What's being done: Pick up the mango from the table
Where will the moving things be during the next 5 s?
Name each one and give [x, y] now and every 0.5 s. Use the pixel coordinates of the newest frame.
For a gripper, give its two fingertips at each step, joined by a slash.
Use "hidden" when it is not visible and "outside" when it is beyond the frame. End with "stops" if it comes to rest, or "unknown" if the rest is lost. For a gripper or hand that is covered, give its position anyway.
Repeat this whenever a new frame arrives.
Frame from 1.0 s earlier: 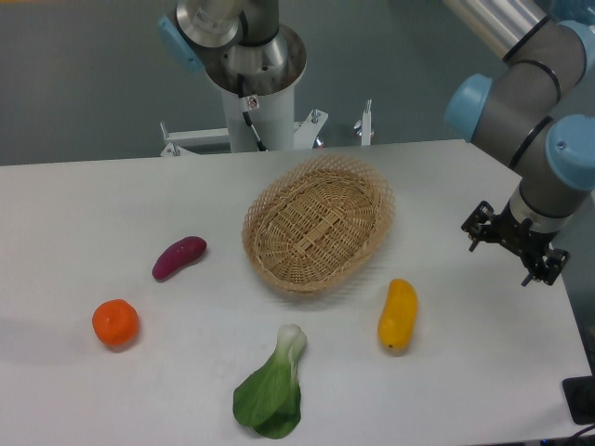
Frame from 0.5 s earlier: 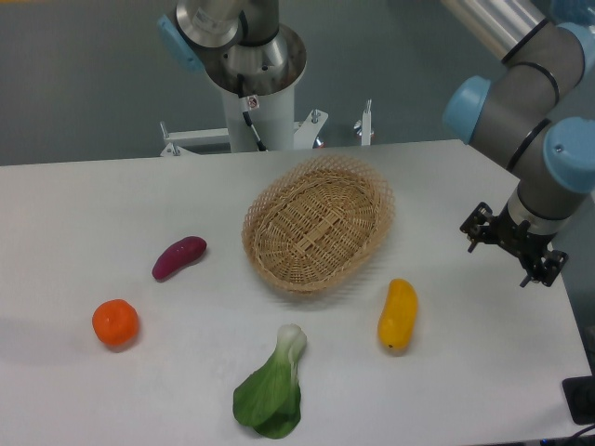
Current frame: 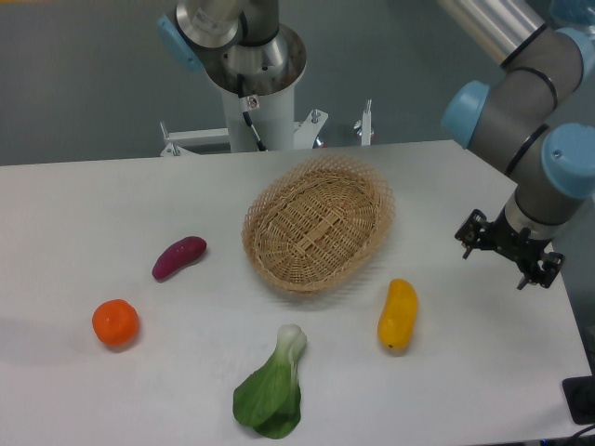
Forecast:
yellow mango: [398, 314] [398, 314] [398, 314] [398, 314] [398, 314] [399, 313] [404, 308] [412, 303] [429, 291] [450, 271] [473, 259]
gripper: [518, 282]/[468, 254] [493, 317]/[439, 299] [465, 330]/[412, 314] [437, 328]/[388, 311] [422, 330]/[374, 312] [416, 334]/[380, 322] [409, 327]/[392, 321] [417, 322]/[399, 316] [436, 318]/[417, 311] [450, 288]/[431, 279] [476, 272]/[457, 261]

